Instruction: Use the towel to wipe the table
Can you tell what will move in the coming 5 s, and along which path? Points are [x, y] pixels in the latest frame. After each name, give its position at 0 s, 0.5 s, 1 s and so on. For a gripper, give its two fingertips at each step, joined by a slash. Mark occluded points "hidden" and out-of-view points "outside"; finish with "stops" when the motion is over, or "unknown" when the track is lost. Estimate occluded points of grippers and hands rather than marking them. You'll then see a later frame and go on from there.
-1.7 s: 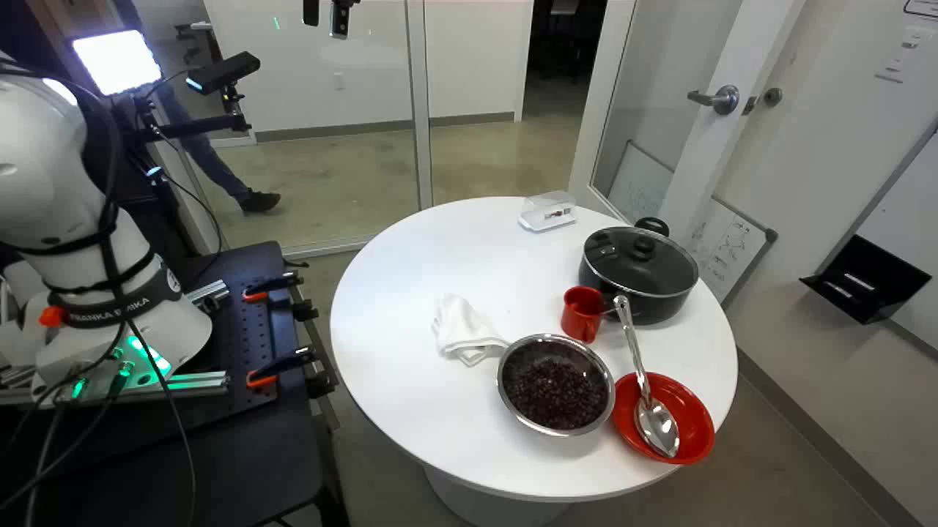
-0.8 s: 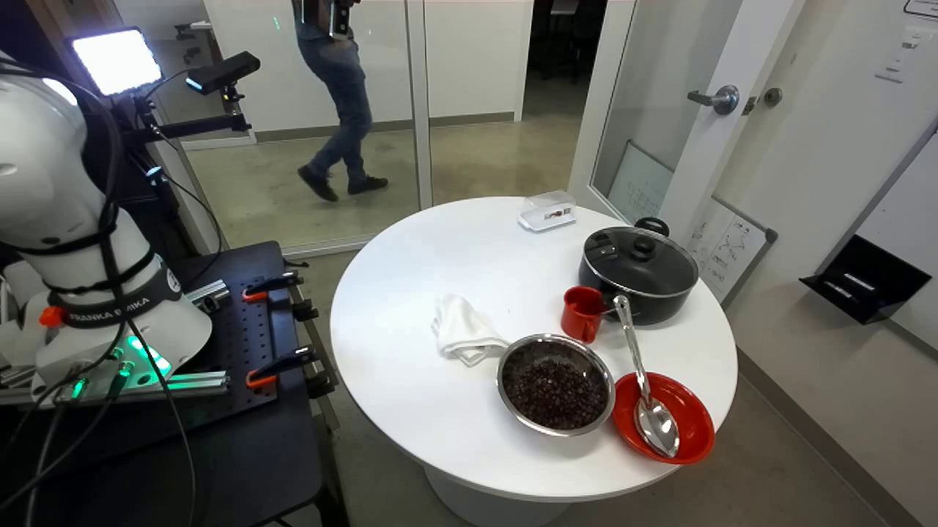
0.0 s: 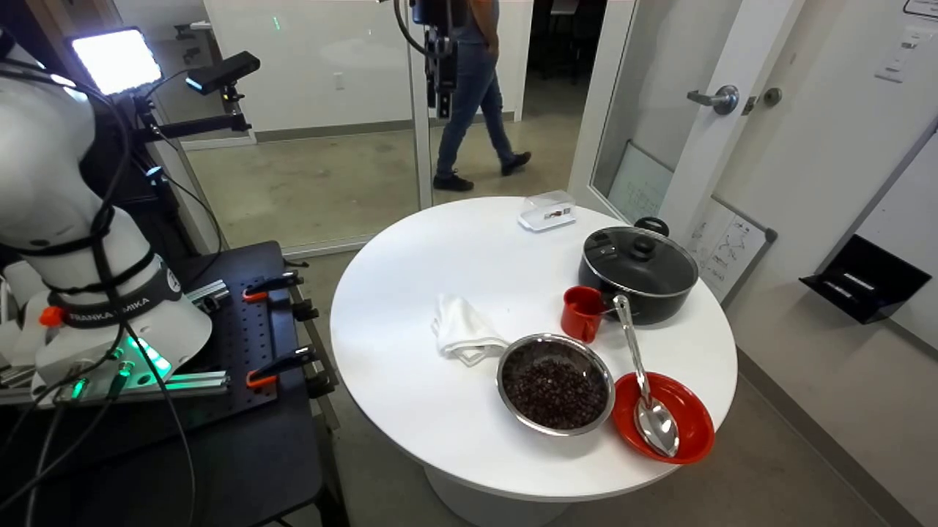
gripper: [445, 120]/[437, 108] [456, 130]/[452, 123] [442, 149]/[460, 142] [459, 177]/[487, 166] [442, 170]/[473, 158] [449, 187]/[490, 174] [438, 208]/[485, 199] [426, 207]/[474, 202] [410, 198]/[457, 201] [415, 244]/[461, 244] [422, 267]/[467, 268]

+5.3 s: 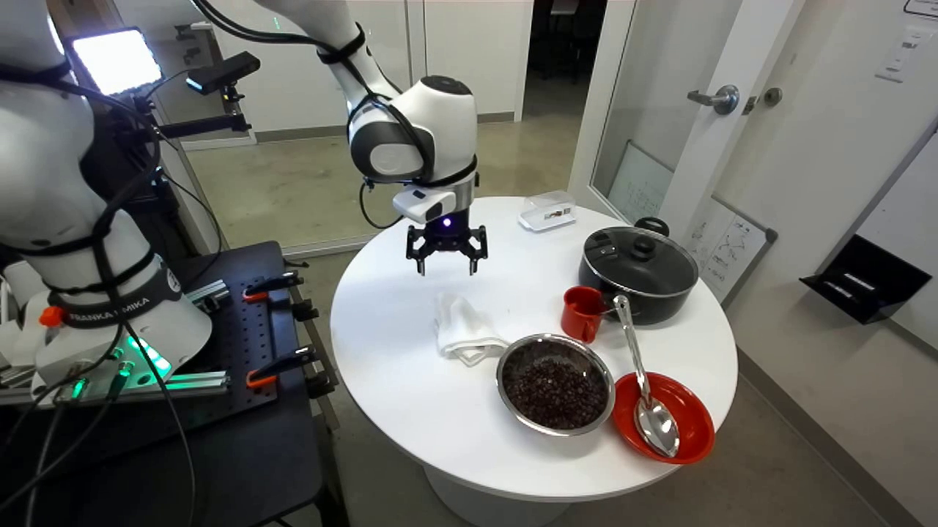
gripper: [426, 273]/[470, 272] [438, 287]/[480, 284] [439, 308]/[481, 308] [431, 321]/[473, 324] [431, 323]/[473, 327] [432, 323]/[473, 326] [438, 325]/[480, 327] [435, 325]/[477, 327] [433, 326]/[474, 328] [443, 336]/[463, 337] [453, 338]/[458, 338]

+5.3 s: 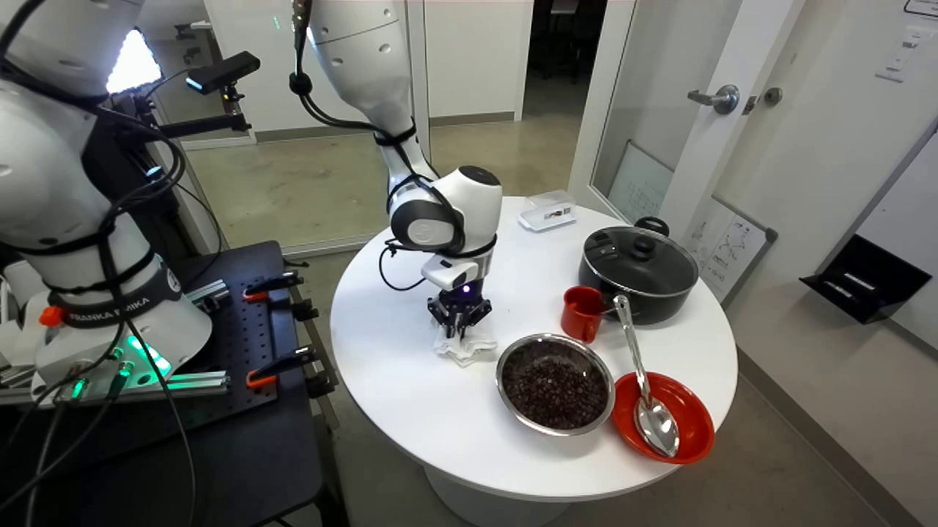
white towel: [462, 338] [437, 308] [423, 291] [431, 308] [454, 358] [451, 338] [432, 292] [416, 272] [418, 256] [439, 245] [475, 278]
gripper: [453, 338]/[458, 338] [438, 312]/[443, 311] [411, 289]/[415, 287] [428, 310]/[432, 309] [449, 366]/[454, 365] [450, 344]/[455, 343] [427, 295]/[430, 293] [415, 282]/[418, 280] [417, 259]/[420, 257] [435, 248]/[437, 245] [470, 274]/[473, 272]

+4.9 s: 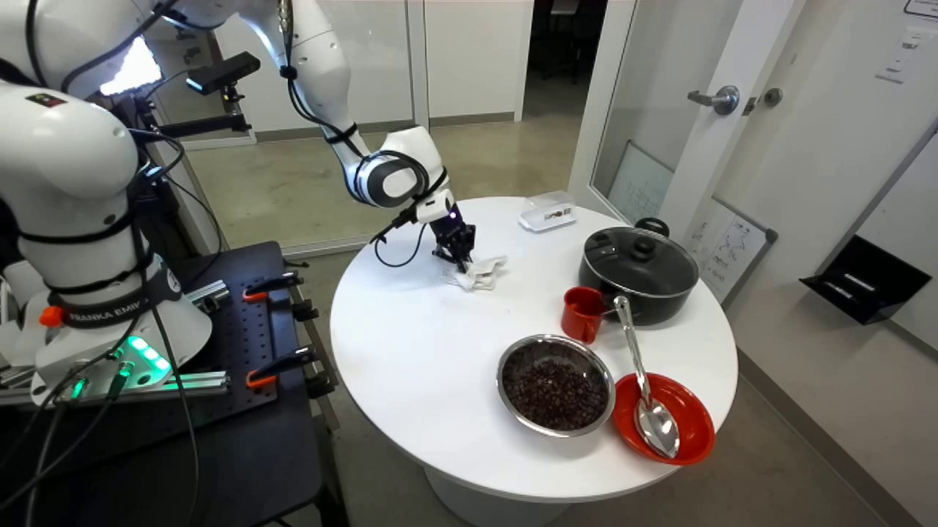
white towel: [473, 269] [484, 334] [470, 323] [453, 308] [439, 288] [425, 268] [432, 272] [442, 284] [422, 307] [436, 300] [475, 294]
gripper: [465, 269]/[468, 266] [481, 328]/[485, 326] [481, 358]/[486, 358] [455, 319]/[460, 318] [411, 290]/[414, 289] [414, 275]/[417, 273] [446, 267]/[449, 265] [440, 287]/[444, 286] [415, 304]/[419, 304] [433, 304]/[437, 304] [467, 294]/[471, 292]

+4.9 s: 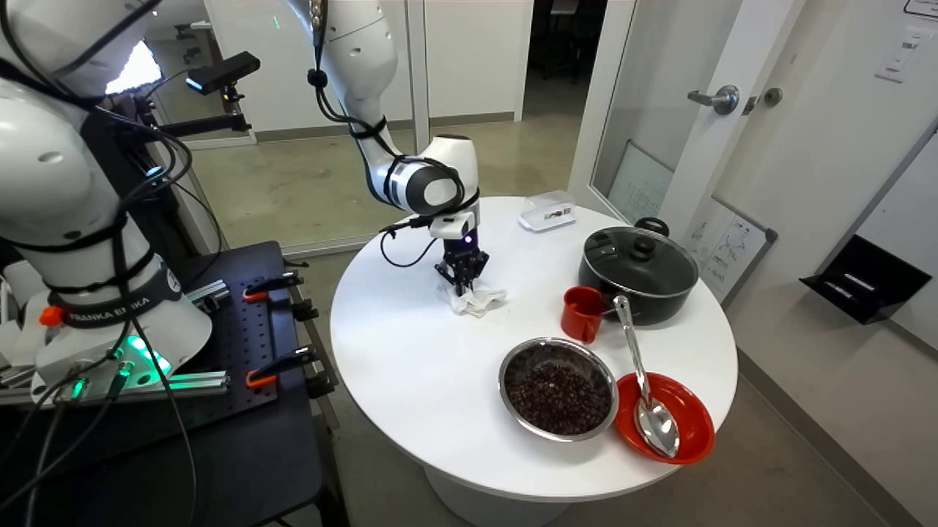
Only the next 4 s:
white towel: [471, 294] [477, 304] [464, 315] [445, 325] [472, 324] [493, 312] [474, 307] [436, 305] [431, 306]
gripper: [463, 296]/[467, 294] [474, 300]/[479, 298] [440, 325]/[445, 325] [419, 330]/[423, 330] [461, 323]/[466, 322] [492, 308]/[496, 306] [467, 306]/[471, 304] [428, 302]/[433, 301] [423, 300]/[432, 299]

